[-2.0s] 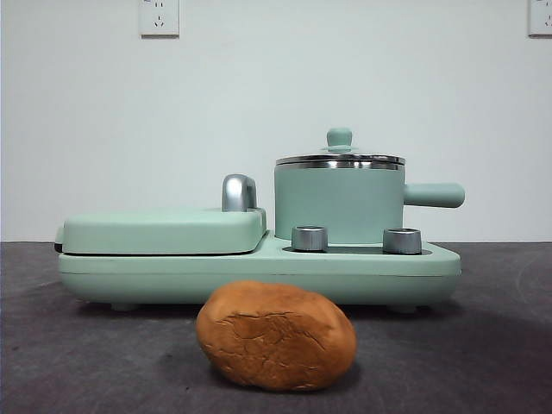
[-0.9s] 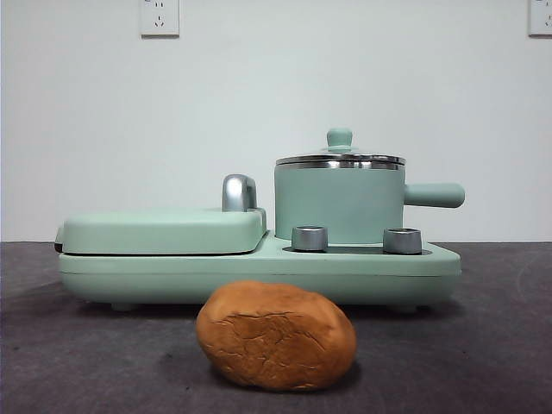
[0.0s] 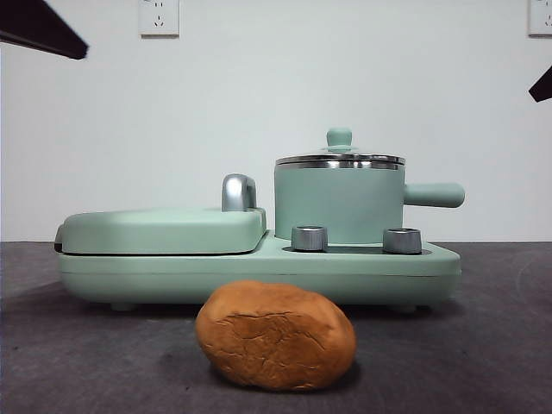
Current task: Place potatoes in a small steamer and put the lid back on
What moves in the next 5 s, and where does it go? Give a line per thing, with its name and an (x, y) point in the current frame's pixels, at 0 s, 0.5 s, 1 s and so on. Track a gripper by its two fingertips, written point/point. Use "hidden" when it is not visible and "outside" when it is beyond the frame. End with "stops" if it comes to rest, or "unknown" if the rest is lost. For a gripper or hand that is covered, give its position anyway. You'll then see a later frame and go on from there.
glass lid with green knob: (340, 154) (340, 154) (340, 154) (340, 154) (340, 154) (340, 154) (340, 154) (340, 154) (340, 154) (341, 151) (335, 106)
left gripper: (82, 55)/(86, 49) (121, 16)/(142, 5) (203, 26)/(233, 15) (274, 74)/(307, 67) (318, 101)/(351, 95) (329, 140)/(361, 137) (332, 145)/(362, 143) (331, 141)/(359, 140) (342, 141)/(354, 138) (342, 139)/(355, 136) (337, 87)/(349, 84)
right gripper: (530, 92)/(536, 99) (518, 92)/(524, 100) (512, 78)/(517, 84) (512, 77)/(517, 84) (512, 77)/(517, 84) (512, 77)/(517, 84) (512, 77)/(517, 84) (512, 77)/(517, 84) (512, 78)/(517, 85) (512, 79)/(518, 85) (514, 82)/(519, 89)

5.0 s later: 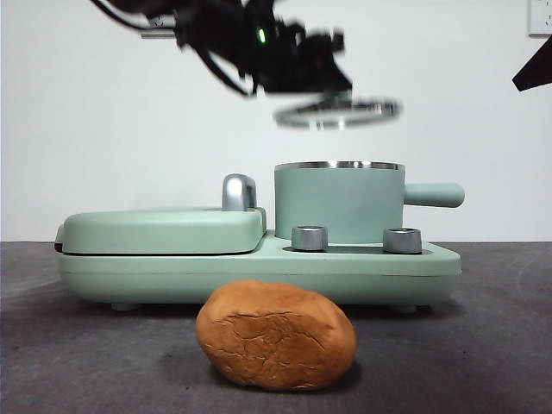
glass lid with green knob: (337, 109) (281, 61) (207, 62) (140, 49) (110, 44) (108, 41) stops
brown potato: (276, 336) (276, 336) (276, 336) (276, 336) (276, 336) (275, 336) (282, 286) (325, 86) (348, 85) (337, 136) (338, 186)
left gripper: (339, 90)/(351, 86) (280, 37)/(298, 33) (205, 31)/(225, 28) (139, 18)/(163, 14) (112, 15)/(137, 13) stops
right gripper: (514, 82)/(519, 89) (509, 83)/(517, 89) (481, 88)/(503, 90) (412, 131)/(435, 129) (330, 226)/(354, 219) (277, 303)/(307, 288) (290, 300)/(322, 280) (321, 81)/(366, 73) (339, 79)/(376, 73) (328, 131)/(360, 127) (326, 175)/(356, 173)

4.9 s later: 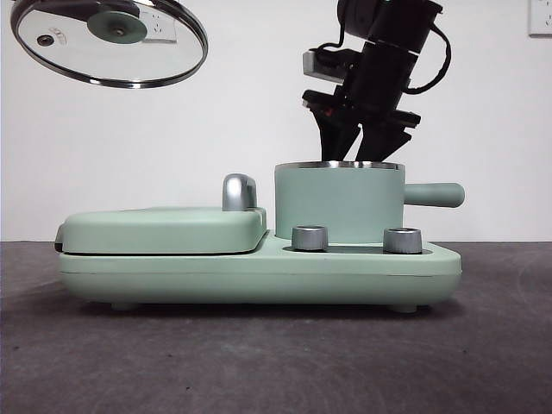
glass lid with green knob: (110, 39) (110, 39) (110, 39) (130, 26) (187, 43) (267, 87) (315, 118) (332, 136) (335, 145) (341, 148) (341, 151)
left gripper: (112, 11)/(138, 10) (112, 11)/(138, 10) (112, 11)/(138, 10) outside (219, 32)/(238, 28) (264, 63)/(282, 59) (313, 100)/(328, 97) (332, 120)/(346, 118) (336, 131)/(349, 129) (341, 136)/(354, 134) (342, 138)/(355, 136)
right gripper: (327, 179)/(355, 177) (321, 156)/(356, 156) (381, 38)/(421, 46) outside outside outside outside outside outside outside outside

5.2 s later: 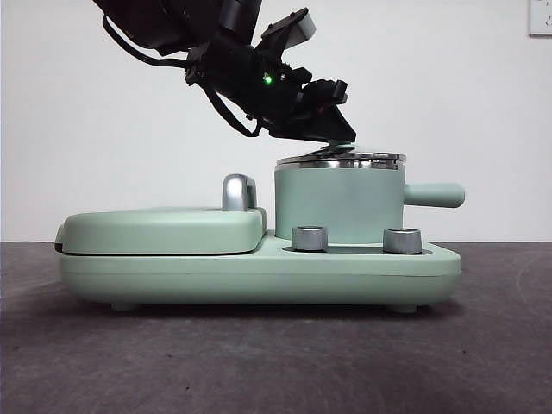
left gripper: (342, 140)/(354, 137) (340, 141)/(354, 138) (333, 125)/(354, 122) (290, 79)/(325, 69) (179, 52)/(217, 28) (68, 53)/(100, 26) (32, 51)/(39, 42) (12, 23)/(18, 16) outside outside outside

